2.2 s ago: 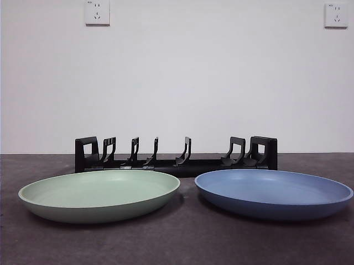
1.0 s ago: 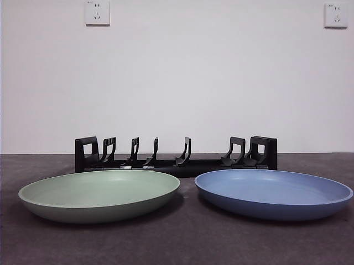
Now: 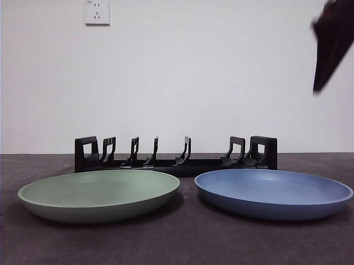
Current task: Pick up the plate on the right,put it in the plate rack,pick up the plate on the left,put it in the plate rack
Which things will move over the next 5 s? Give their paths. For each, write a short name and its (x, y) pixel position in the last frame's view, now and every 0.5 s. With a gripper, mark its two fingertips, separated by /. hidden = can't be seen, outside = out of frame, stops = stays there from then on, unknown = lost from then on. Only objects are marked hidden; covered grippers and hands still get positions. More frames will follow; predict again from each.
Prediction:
blue plate: (273, 194) (273, 194) (273, 194) (271, 194) (261, 184) (261, 119) (255, 44) (248, 24) (244, 28) (237, 29) (212, 34)
left gripper: outside outside outside outside outside (131, 20)/(144, 0) (177, 32)/(180, 0) (181, 50)/(180, 3) (191, 37)/(191, 17) (190, 41)/(189, 28) (189, 43)/(187, 32)
right gripper: (316, 92)/(353, 108) (309, 160)/(353, 174) (310, 177)/(353, 189) (311, 188)/(341, 193) (314, 180)/(324, 181) (315, 117)/(323, 121) (315, 52)/(316, 62) (305, 38)/(303, 48) (306, 38)/(304, 50) (303, 25)/(302, 49) (296, 0)/(299, 50)

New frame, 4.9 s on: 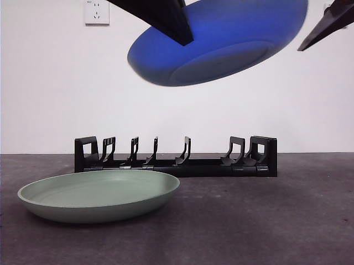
blue plate: (218, 36) (190, 25) (143, 44) (131, 88) (124, 116) (119, 124) (117, 127) stops
black plate rack: (176, 160) (176, 160) (176, 160) (176, 160) (174, 160) (169, 160) (165, 160) stops
left gripper: (189, 43)/(187, 32) outside (141, 19)/(137, 17) (141, 63)/(137, 60) (137, 95)/(134, 92) (134, 103)/(130, 100) (118, 72)/(123, 67) (93, 29)/(114, 18) outside outside outside
right gripper: (296, 0)/(299, 50) outside outside outside outside outside outside outside (166, 134)/(204, 153) (148, 180)/(183, 191) (167, 188)/(175, 191)

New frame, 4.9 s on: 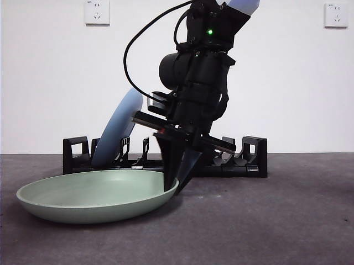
green plate: (97, 197) (105, 173) (153, 72) (163, 40) (170, 36) (185, 45) (190, 16) (184, 54) (175, 95) (171, 115) (169, 125)
left gripper: outside outside (91, 48)/(118, 31) (129, 52)/(134, 26) (142, 47)/(142, 31) (166, 38)/(164, 27) outside (200, 38)/(196, 35) (191, 78)/(188, 75) (188, 100)/(185, 97) (186, 114)/(183, 110)
right gripper: (167, 191)/(175, 195) (177, 157)/(183, 161) (222, 63)/(228, 70) (234, 38)/(238, 48) (239, 34)/(242, 48) (245, 5)/(255, 32) outside outside outside outside outside

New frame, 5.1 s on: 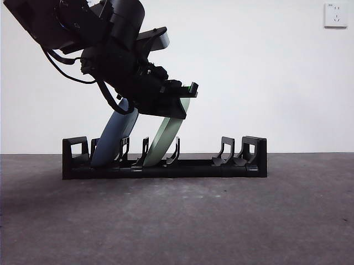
left gripper: (185, 118)/(183, 114) (193, 118)/(191, 113) (184, 97)/(190, 94) (158, 46)/(172, 43) outside outside outside outside outside outside outside

